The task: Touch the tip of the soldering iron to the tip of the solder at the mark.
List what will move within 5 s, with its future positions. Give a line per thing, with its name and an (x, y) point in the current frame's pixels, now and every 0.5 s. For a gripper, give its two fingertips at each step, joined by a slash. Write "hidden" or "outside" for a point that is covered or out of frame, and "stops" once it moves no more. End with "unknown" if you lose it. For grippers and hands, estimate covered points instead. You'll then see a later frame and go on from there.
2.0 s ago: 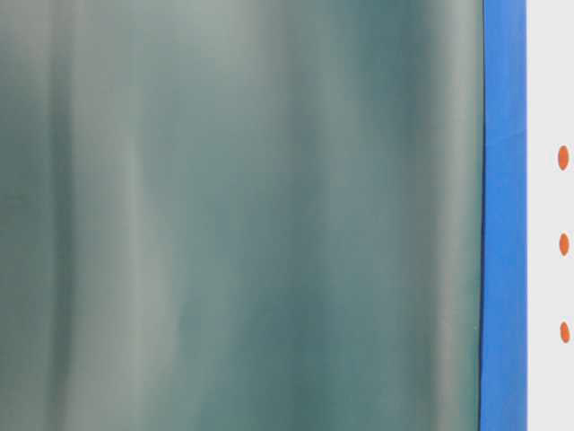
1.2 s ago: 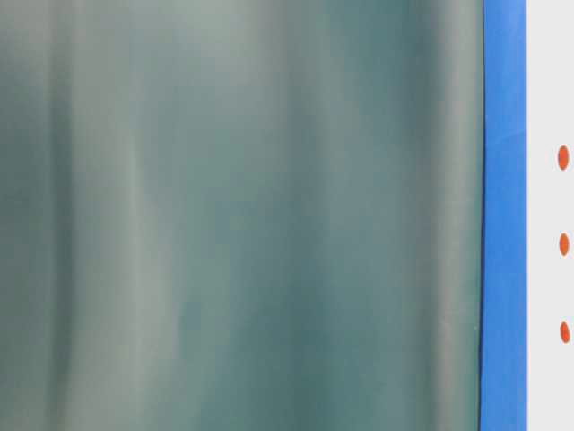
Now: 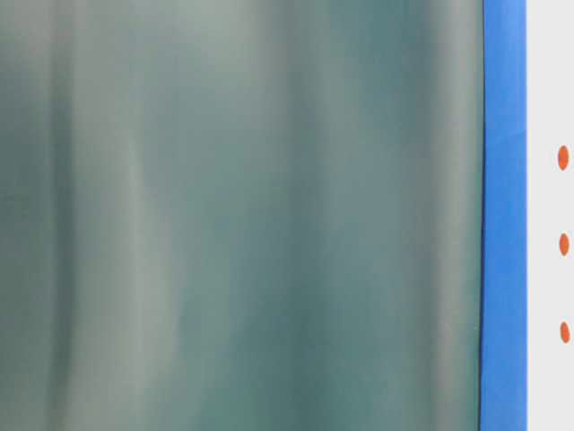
red-handled soldering iron: hidden hidden hidden hidden (438, 69) (452, 94) (457, 103) (464, 104) (470, 105) (472, 114) (505, 158)
yellow solder wire: hidden hidden hidden hidden (487, 397) (509, 396) (523, 396) (534, 391) (545, 386) (546, 386) (554, 388)
right gripper: outside outside outside outside outside (466, 44)/(469, 36) (472, 66)/(476, 57) (479, 66)/(482, 57) (485, 66)/(489, 58) (487, 83)/(491, 74) (521, 137)/(524, 128)

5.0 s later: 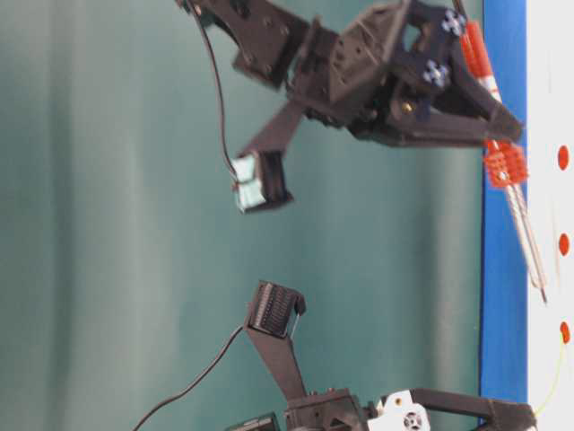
red-handled soldering iron: (504, 156) (514, 176) (520, 177) (526, 178) (525, 179) (525, 179) (526, 178) (526, 178) (526, 178) (510, 171) (475, 157)
yellow solder wire: (553, 388) (555, 388) (556, 388) (557, 389) (557, 389) (557, 389) (557, 389) (557, 389) (558, 392) (520, 407) (505, 415)
left gripper: (534, 413)/(535, 421) (535, 415)/(536, 423) (536, 415)/(537, 423) (537, 416)/(538, 424) (537, 417)/(538, 425) (537, 416)/(538, 425) (537, 416)/(538, 424) (537, 416)/(538, 424) (535, 426)/(535, 429) outside outside
right gripper: (520, 135)/(523, 127) (528, 157)/(532, 148) (536, 157)/(539, 148) (544, 156)/(547, 147) (543, 158)/(546, 149) (543, 158)/(546, 149) (544, 156)/(547, 147) (544, 156)/(547, 147) (543, 156)/(547, 147) (527, 151)/(531, 142) (492, 138)/(495, 130)

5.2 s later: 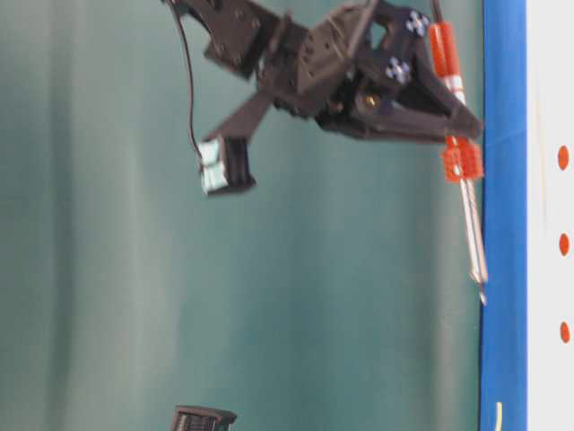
red-handled soldering iron: (461, 151) (454, 122) (463, 115) (470, 107) (489, 103) (527, 102) (532, 101) stops
yellow solder wire: (499, 418) (494, 404) (495, 346) (529, 342) (530, 343) (531, 344) (531, 345) (532, 346) (532, 346) (531, 346) (510, 356)
left gripper: outside outside (501, 335)/(501, 344) (545, 320)/(546, 329) (546, 323)/(547, 333) (546, 324)/(548, 334) (547, 325)/(548, 335) (547, 326)/(549, 336) (547, 326)/(549, 336) (546, 325)/(548, 335) (514, 355)/(515, 364)
right gripper: (478, 133)/(482, 125) (470, 104)/(475, 95) (478, 94)/(483, 85) (487, 79)/(490, 70) (504, 73)/(507, 64) (541, 71)/(544, 62) (548, 70)/(551, 61) stops

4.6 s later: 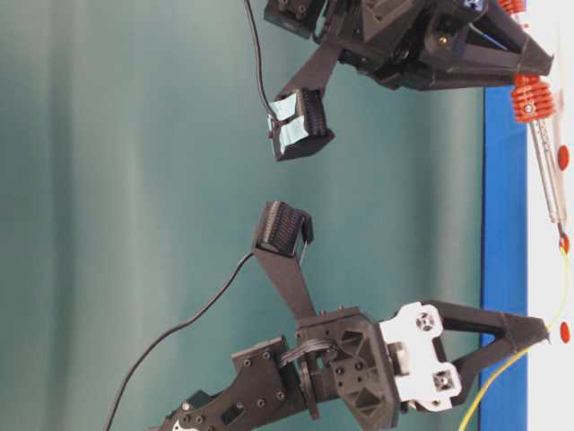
red-handled soldering iron: (534, 101) (534, 101) (534, 101) (491, 96) (448, 72) (444, 64) (457, 61) (472, 58) (520, 52) (539, 56) (542, 60)
yellow solder wire: (531, 346) (505, 359) (479, 373) (467, 375) (465, 375) (468, 315) (481, 297) (496, 291) stops
left gripper: (546, 325)/(548, 335) (505, 362)/(507, 372) (464, 400)/(465, 409) (449, 412)/(451, 421) (447, 413)/(449, 422) (485, 293)/(486, 302) (519, 252)/(519, 262) (549, 235)/(550, 245) stops
right gripper: (549, 68)/(552, 59) (549, 68)/(552, 59) (549, 68)/(552, 59) (506, 61)/(509, 53) (464, 15)/(467, 9) (460, 3)/(462, 0) outside outside outside outside outside

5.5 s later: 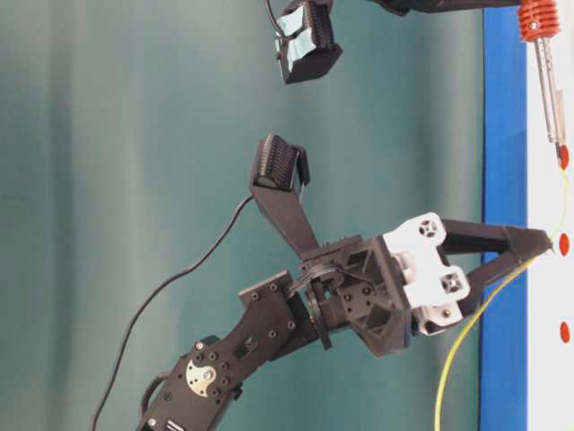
red-handled soldering iron: (544, 64) (546, 62) (546, 62) (546, 61) (546, 61) (546, 61) (544, 60) (486, 55) (434, 52) hidden hidden
yellow solder wire: (496, 292) (498, 290) (497, 289) (496, 286) (496, 286) (484, 304) (460, 339) (460, 355) (449, 364) hidden hidden
left gripper: (549, 237)/(550, 246) (551, 235)/(552, 245) (550, 234)/(551, 244) (549, 232)/(550, 242) (549, 232)/(550, 242) (520, 265)/(521, 275) (463, 332)/(465, 342) (456, 360)/(458, 370) (436, 387)/(439, 397) outside outside

